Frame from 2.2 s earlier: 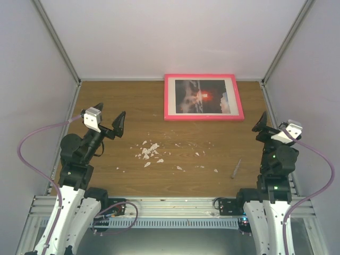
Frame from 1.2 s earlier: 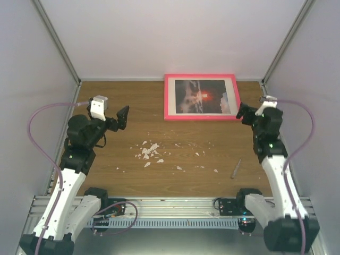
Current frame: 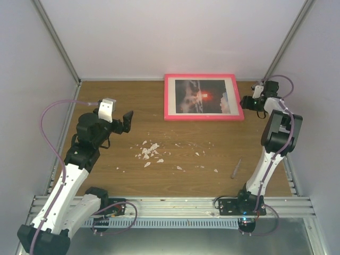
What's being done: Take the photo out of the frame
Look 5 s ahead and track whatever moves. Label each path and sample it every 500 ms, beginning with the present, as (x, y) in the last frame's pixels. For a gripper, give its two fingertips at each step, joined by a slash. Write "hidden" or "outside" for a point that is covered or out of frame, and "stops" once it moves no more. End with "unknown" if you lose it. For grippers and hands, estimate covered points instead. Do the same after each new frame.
pink picture frame with photo: (202, 97) (202, 97) (200, 100) (189, 108) (176, 117) (164, 125) (162, 126) (162, 126) (165, 126) (170, 125) (173, 126)
robot's left gripper: (112, 106)/(133, 112) (112, 107)/(133, 112) (114, 107)/(134, 113) (119, 112)/(137, 116) (122, 117)/(140, 119) (120, 110)/(137, 108) (114, 110)/(129, 106) (121, 117)/(134, 112) (126, 124)/(137, 119) (137, 140)/(149, 136) (138, 143)/(152, 139)
robot's right gripper: (240, 103)/(250, 105) (236, 109)/(244, 110) (237, 110)/(240, 110) (222, 112)/(225, 112) (202, 112)/(205, 110) (201, 102)/(213, 100) (194, 129)/(207, 133) (192, 128)/(205, 133) (189, 120)/(203, 125) (187, 109)/(201, 111) (186, 110)/(200, 110)

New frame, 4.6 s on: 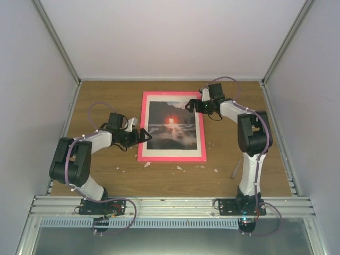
pink picture frame with photo: (172, 125) (173, 126) (174, 126) (174, 126) (174, 126) (174, 127) (173, 127) (171, 128) (170, 128) (167, 125) (162, 115)
robot's left gripper: (139, 142)/(151, 138) (135, 142)/(150, 139) (134, 144)/(148, 143) (138, 143)/(148, 142) (141, 142)/(147, 142) (142, 141)/(146, 141) (140, 139)/(144, 139) (139, 140)/(142, 140) (136, 144)/(140, 143) (127, 133)/(134, 130) (107, 114)/(124, 109)
robot's right gripper: (186, 107)/(199, 109) (188, 111)/(202, 112) (186, 134)/(202, 129) (179, 148)/(193, 139) (170, 159)/(181, 145) (165, 167)/(171, 150) (166, 170)/(170, 154) (169, 162)/(173, 149) (169, 156)/(172, 150) (167, 149)/(168, 145) (167, 137)/(169, 133)

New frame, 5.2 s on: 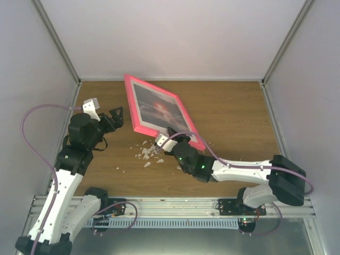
pink picture frame with photo: (160, 112) (165, 103) (179, 102) (183, 110) (179, 116) (179, 119) (179, 123) (176, 126) stops
robot's left gripper: (104, 114)/(121, 108) (104, 117)/(121, 111) (127, 137)/(137, 128) (144, 143)/(150, 132) (152, 142)/(155, 134) (156, 139)/(156, 135) (156, 139)/(156, 136) (154, 142)/(155, 139) (154, 143)/(156, 140) (151, 143)/(155, 140) (143, 139)/(152, 135)
robot's right gripper: (166, 131)/(169, 128) (176, 120)/(180, 118) (192, 117)/(195, 117) (194, 123)/(197, 124) (192, 126)/(193, 128) (192, 128)/(193, 131) (192, 133)/(200, 141) (203, 134)/(217, 144) (205, 129)/(223, 133) (200, 137)/(217, 137) (201, 138)/(219, 137)

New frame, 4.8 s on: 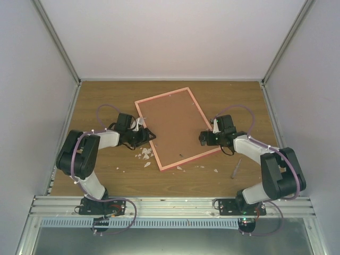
clear-handled screwdriver: (236, 169) (236, 169) (236, 169) (236, 169) (236, 169) (235, 168) (235, 168) (232, 163) (223, 144) (211, 128) (196, 121)
robot's left gripper: (148, 141)/(155, 137) (140, 140)/(151, 136) (145, 140)/(157, 137) (144, 140)/(158, 136) (133, 132)/(150, 129) (139, 133)/(155, 132) (145, 134)/(160, 134) (150, 136)/(165, 137) (160, 135)/(174, 137) (173, 133)/(185, 138) (182, 130)/(189, 135)
robot's right gripper: (200, 138)/(217, 138) (202, 137)/(219, 136) (201, 142)/(218, 142) (200, 150)/(216, 151) (219, 146)/(236, 155) (228, 157)/(241, 167) (228, 165)/(237, 171) (231, 163)/(233, 165) (227, 148)/(229, 150) (206, 127)/(208, 128) (194, 122)/(195, 123)

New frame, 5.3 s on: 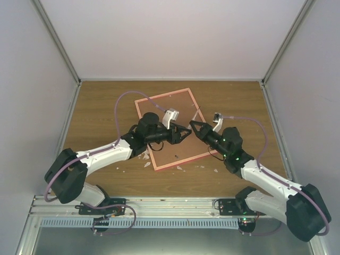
clear-handled screwdriver: (193, 119) (193, 119) (187, 117) (185, 125) (187, 133) (186, 134) (186, 134) (190, 133) stops
robot's left gripper: (185, 129)/(191, 132) (189, 129)/(191, 130) (180, 126)/(182, 128) (175, 130)/(177, 132) (180, 135)/(181, 137) (178, 135)/(179, 138) (178, 136)/(179, 140) (177, 123)/(182, 137) (184, 129)/(186, 141) (185, 131)/(187, 139) (187, 132)/(188, 137)
robot's right gripper: (191, 122)/(192, 123) (190, 122)/(191, 123) (199, 113)/(207, 112) (194, 123)/(198, 118) (191, 127)/(192, 123) (191, 130)/(191, 127) stops

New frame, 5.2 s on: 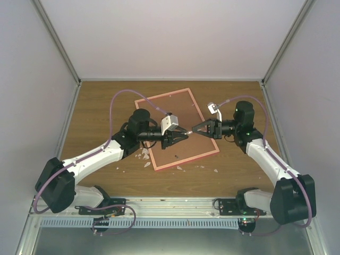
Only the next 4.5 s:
pink picture frame with photo: (175, 128) (175, 128) (175, 128) (175, 128) (171, 128) (164, 129) stops
clear-handled screwdriver: (191, 132) (191, 133) (182, 134) (173, 135) (170, 137) (171, 140) (173, 143) (177, 143) (181, 142) (182, 142)
robot's left gripper: (187, 132)/(188, 137) (187, 133)/(187, 136) (179, 134)/(180, 136) (169, 135)/(170, 136) (168, 138)/(170, 139) (169, 141)/(171, 142) (170, 144)/(171, 145) (176, 144)/(178, 145) (180, 146)/(182, 147) (181, 144)/(183, 145)
robot's right gripper: (193, 130)/(193, 129) (193, 131)/(193, 130) (195, 123)/(197, 122) (203, 128)/(210, 128) (204, 133)/(210, 133) (194, 148)/(200, 148) (197, 141)/(202, 141) (194, 127)/(198, 128) (193, 130)/(197, 130) (193, 130)/(195, 130)

